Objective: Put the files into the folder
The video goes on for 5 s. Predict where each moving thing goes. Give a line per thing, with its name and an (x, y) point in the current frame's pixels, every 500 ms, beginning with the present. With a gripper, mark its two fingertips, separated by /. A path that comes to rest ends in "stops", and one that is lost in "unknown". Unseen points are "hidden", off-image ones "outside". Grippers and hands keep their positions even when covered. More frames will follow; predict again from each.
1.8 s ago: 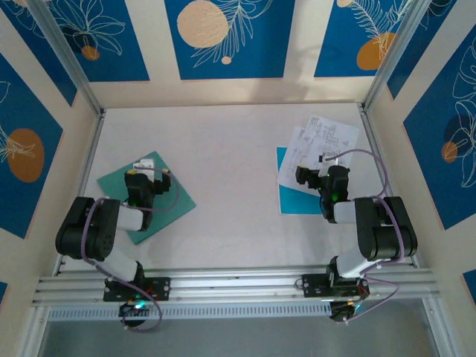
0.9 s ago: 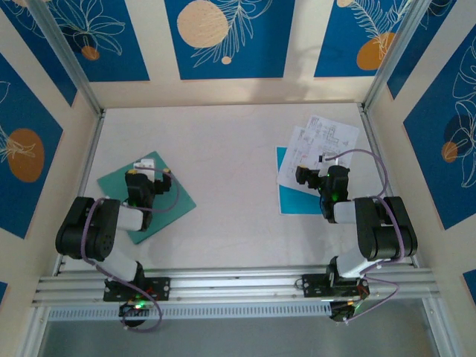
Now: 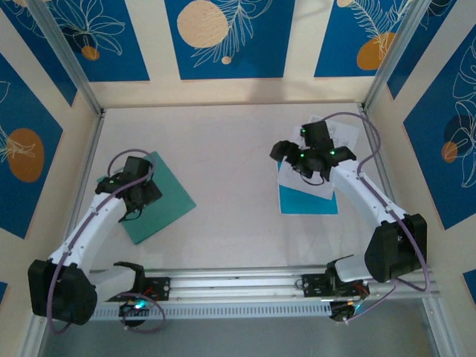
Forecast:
green folder: (146, 196) (146, 196) (174, 191) (201, 185) (216, 181) (216, 181) (216, 181) (216, 181) (216, 181) (216, 179) (217, 177)
robot's left gripper: (125, 210)/(150, 194) (120, 227)/(139, 210) (135, 211)/(151, 205) (180, 196)/(195, 193) (189, 188)/(207, 183) (191, 202)/(208, 192) (195, 219)/(208, 206) (200, 229)/(208, 210) (208, 219)/(211, 204) (209, 214)/(211, 202) (210, 207)/(211, 198)
robot's right gripper: (276, 154)/(296, 165) (243, 175)/(261, 180) (245, 174)/(263, 179) (248, 178)/(264, 186) (235, 179)/(250, 187) stops

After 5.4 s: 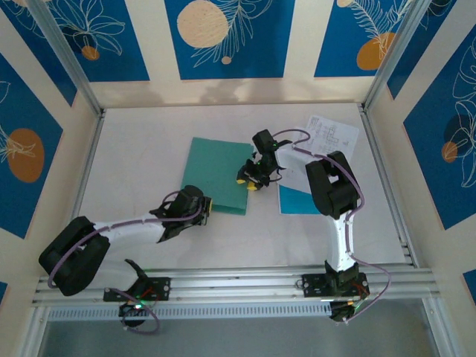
green folder: (217, 176) (216, 177) (215, 177) (215, 177) (215, 177) (216, 177) (220, 177) (225, 177) (225, 178) (213, 181) (202, 185)
robot's left gripper: (210, 203)/(210, 202) (208, 204)/(208, 204) (205, 210)/(209, 196) (205, 197)/(221, 192) (225, 192)/(241, 205) (229, 187)/(237, 197) (231, 187)/(231, 187) (228, 181)/(228, 181) (215, 178)/(215, 178) (172, 174)/(172, 174) (127, 202)/(142, 193)
robot's right gripper: (239, 182)/(246, 187) (242, 180)/(243, 181) (241, 178)/(242, 178) (241, 179)/(242, 180) (241, 177)/(241, 177) (241, 176)/(241, 176) (239, 162)/(251, 174) (254, 179)/(255, 181) (245, 191)/(245, 191) (247, 192)/(248, 193) (248, 193)/(249, 194)

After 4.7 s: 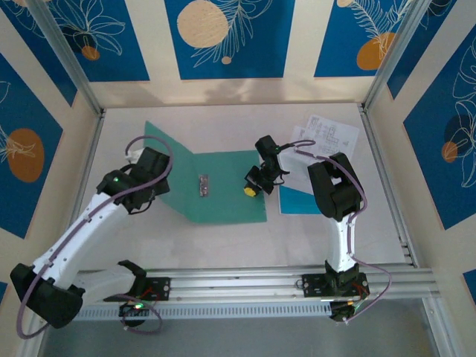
green folder: (206, 182) (200, 186) (197, 188) (197, 188) (198, 188) (203, 189) (211, 189) stops
robot's left gripper: (152, 182)/(152, 182) (121, 204)/(140, 191) (131, 180)/(145, 170) (215, 176)/(221, 175) (244, 179)/(249, 179) (253, 190)/(257, 190) (260, 190)/(264, 190) (260, 185)/(270, 184) (237, 185)/(244, 183) (242, 192)/(249, 190) (243, 192)/(250, 190)
robot's right gripper: (248, 193)/(248, 193) (248, 194)/(249, 194) (248, 192)/(249, 193) (274, 179)/(277, 182) (291, 199)/(293, 202) (291, 205)/(293, 207) (289, 206)/(291, 208) (289, 198)/(294, 201) (321, 178)/(326, 185) (320, 176)/(328, 196) (317, 174)/(321, 196)

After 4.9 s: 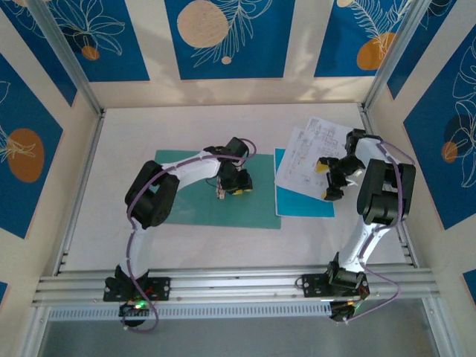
green folder: (213, 189) (216, 188) (220, 187) (228, 184) stops
white sheet with technical drawings: (327, 152) (326, 153) (324, 154) (318, 158) (316, 159) (306, 164) (298, 166) stops
white drawing sheet with red stamp: (309, 163) (308, 164) (305, 165) (299, 167) (297, 168) (290, 175) (284, 180) stops
blue notebook: (303, 182) (301, 182) (297, 182) (287, 183) (286, 183) stops
robot's left gripper: (243, 192)/(250, 190) (244, 192)/(250, 190) (254, 189)/(259, 187) (254, 183)/(262, 181) (219, 179)/(226, 176) (212, 189)/(219, 186) (235, 177)/(243, 174) (261, 177)/(269, 174) (260, 181)/(269, 178) (264, 183)/(272, 180) (268, 182)/(269, 181)
robot's right gripper: (318, 174)/(322, 196) (314, 176)/(317, 197) (306, 181)/(312, 201) (299, 179)/(309, 198) (299, 159)/(307, 172) (284, 176)/(298, 186) (276, 177)/(292, 185) (296, 169)/(308, 179) (295, 177)/(308, 187) stops

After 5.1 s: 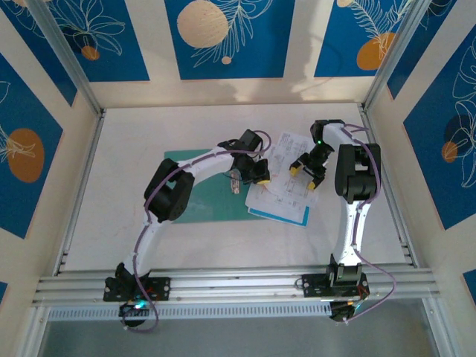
white sheet with technical drawings: (295, 169) (292, 161) (282, 157) (250, 165) (232, 172) (224, 179) (219, 182) stops
robot's left gripper: (269, 182)/(269, 182) (275, 173)/(275, 173) (268, 161)/(268, 161) (226, 173)/(226, 173) (210, 188)/(210, 188) (195, 196)/(195, 196) (190, 200)/(190, 200) (191, 200)/(191, 200) (192, 201)/(192, 201) (192, 204)/(192, 204) (192, 204)/(192, 204)
robot's right gripper: (294, 177)/(308, 187) (302, 148)/(318, 164) (304, 148)/(321, 164) (291, 157)/(308, 170) (268, 164)/(283, 175) (244, 167)/(257, 175) (236, 169)/(248, 176) (232, 172)/(242, 177) (227, 172)/(236, 178) (223, 196)/(231, 200) (226, 194)/(228, 195)

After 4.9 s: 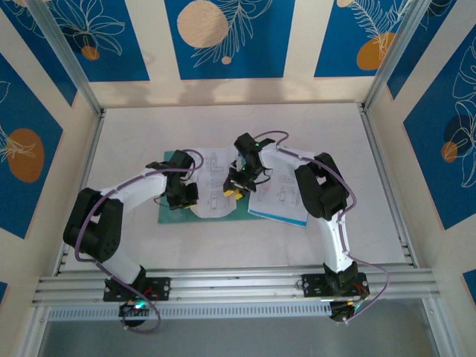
white sheet with technical drawings: (216, 183) (220, 177) (233, 159) (237, 151) (229, 159) (225, 163) (230, 163) (234, 164) (229, 170) (225, 173) (216, 176)
robot's left gripper: (192, 204)/(192, 204) (189, 205)/(194, 203) (165, 205)/(172, 201) (153, 217)/(157, 214) (154, 218)/(155, 217) (153, 218)/(153, 217) (154, 220)/(154, 220) (154, 223)/(154, 223) stops
robot's right gripper: (225, 196)/(230, 198) (235, 192)/(236, 192) (248, 170)/(249, 170) (247, 171)/(247, 170) (240, 181)/(241, 181) (236, 184)/(237, 184) (241, 184)/(241, 184) (246, 185)/(246, 185) (239, 190)/(239, 190) (237, 191)/(238, 191) (230, 190)/(230, 190)

